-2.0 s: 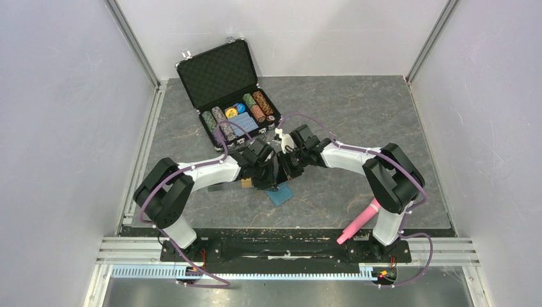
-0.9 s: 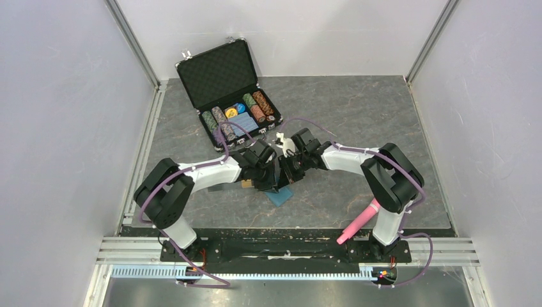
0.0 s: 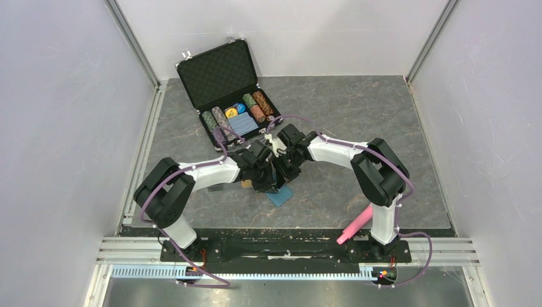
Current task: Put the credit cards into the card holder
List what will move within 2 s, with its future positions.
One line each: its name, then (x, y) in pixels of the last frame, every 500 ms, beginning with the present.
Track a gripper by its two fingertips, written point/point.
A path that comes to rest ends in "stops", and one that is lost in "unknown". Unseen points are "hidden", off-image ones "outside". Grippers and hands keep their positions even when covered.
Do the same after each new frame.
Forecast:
robot's left gripper: (277, 192)/(277, 192) (271, 193)/(275, 192) (268, 151)/(287, 147) (201, 148)/(223, 143) (194, 149)/(215, 147)
robot's right gripper: (280, 190)/(281, 189) (276, 190)/(282, 185) (306, 153)/(325, 148) (356, 172)/(380, 173) (361, 158)/(385, 159)

